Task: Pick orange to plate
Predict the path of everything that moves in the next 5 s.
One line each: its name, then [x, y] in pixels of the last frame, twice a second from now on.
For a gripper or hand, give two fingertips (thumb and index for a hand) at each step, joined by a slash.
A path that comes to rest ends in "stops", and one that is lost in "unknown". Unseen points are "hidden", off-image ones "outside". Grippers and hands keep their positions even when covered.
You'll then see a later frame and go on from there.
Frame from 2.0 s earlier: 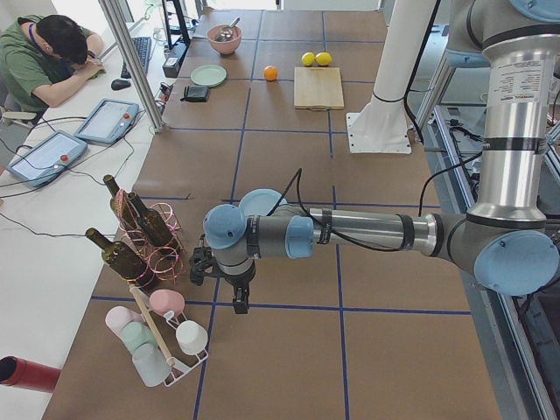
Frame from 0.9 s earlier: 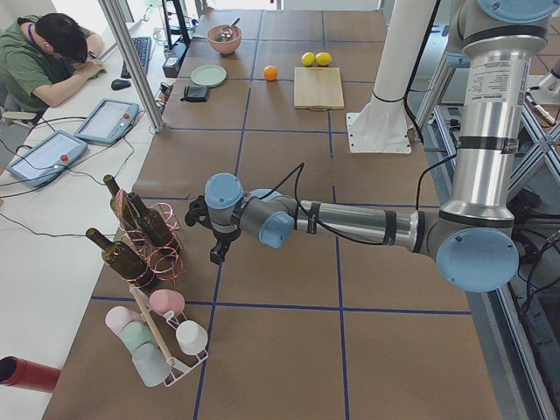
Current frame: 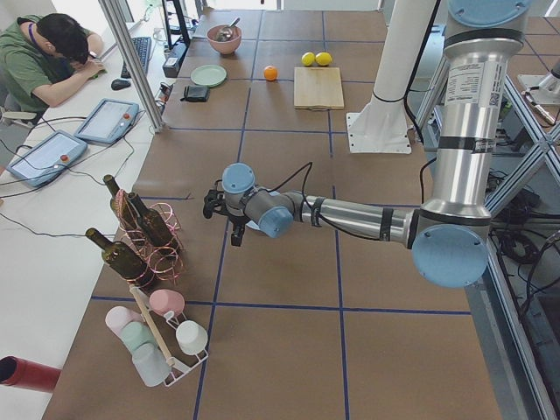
light blue plate: [263, 209] [263, 209] [263, 209] [263, 209] [263, 209] [256, 195] [245, 173] [246, 152] [254, 131] [258, 128] [262, 128]
robot's left gripper: [239, 242]/[244, 218] [253, 240]/[255, 219] [261, 239]/[262, 220] [263, 238]/[264, 221] [263, 233]/[264, 228] [268, 224]/[268, 223] [254, 199]/[254, 198] [250, 156]/[250, 155] [264, 141]/[263, 140] [273, 136]/[272, 136] [273, 141]/[272, 137]
robot's right gripper: [262, 4]/outside [262, 4]/outside [262, 5]/outside [262, 5]/outside [262, 5]/outside [261, 4]/outside [259, 12]/[260, 7] [254, 33]/[256, 27] [256, 48]/[259, 42] [259, 53]/[261, 47] [261, 59]/[264, 52]

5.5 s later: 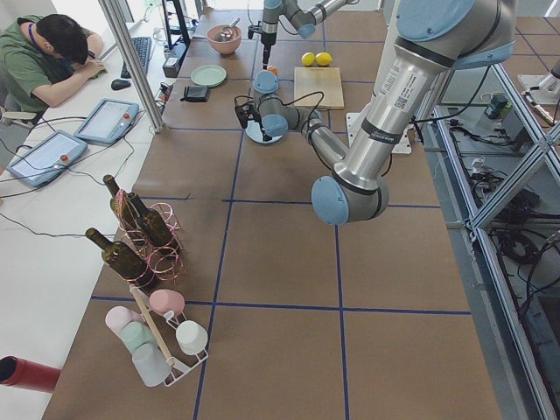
orange fruit: [270, 73] [270, 73] [270, 73] [270, 74] [270, 78] [269, 83] [268, 97] [266, 110] [265, 122] stops
hand on the left: [98, 63]/[104, 68] [98, 63]/[104, 68] [98, 63]/[104, 68] [98, 63]/[104, 68] [98, 63]/[104, 68] [98, 62]/[104, 68] [93, 59]/[99, 64] [88, 55]/[95, 60] [84, 52]/[91, 57] stops
robot's left gripper: [265, 140]/[258, 123] [262, 140]/[255, 122] [261, 140]/[253, 122] [256, 147]/[250, 128] [246, 164]/[245, 145] [240, 188]/[245, 168] [242, 210]/[250, 190] [234, 237]/[244, 215] [236, 250]/[246, 227] [237, 256]/[247, 233] [234, 276]/[246, 252]
robot's right gripper: [265, 69]/[266, 60] [267, 73]/[268, 64] [270, 78]/[271, 68] [270, 77]/[271, 70] [269, 73]/[269, 66] [270, 89]/[271, 81] [268, 110]/[269, 101] [267, 123]/[267, 114] [265, 127]/[266, 116] [264, 123]/[265, 110] [263, 85]/[263, 72]

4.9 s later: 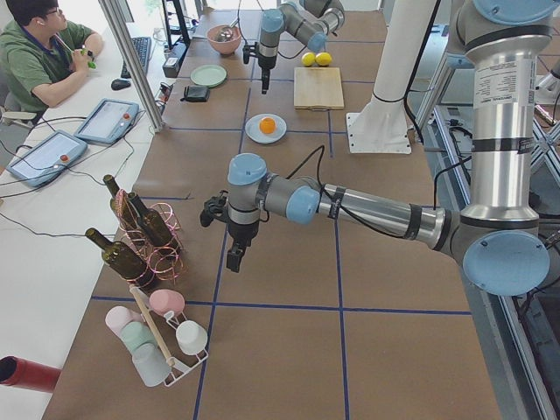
robot's left gripper: [235, 272]/[247, 248] [246, 293]/[256, 265] [262, 298]/[270, 268] [265, 300]/[272, 270] [264, 301]/[272, 270] [265, 301]/[272, 270] [265, 301]/[272, 270] [265, 301]/[272, 270] [264, 303]/[270, 271] [259, 306]/[265, 273] [257, 307]/[262, 274]
robot's right gripper: [263, 91]/[263, 78] [260, 49]/[258, 38] [262, 19]/[259, 10] [265, 8]/[261, 2] [270, 4]/outside stops

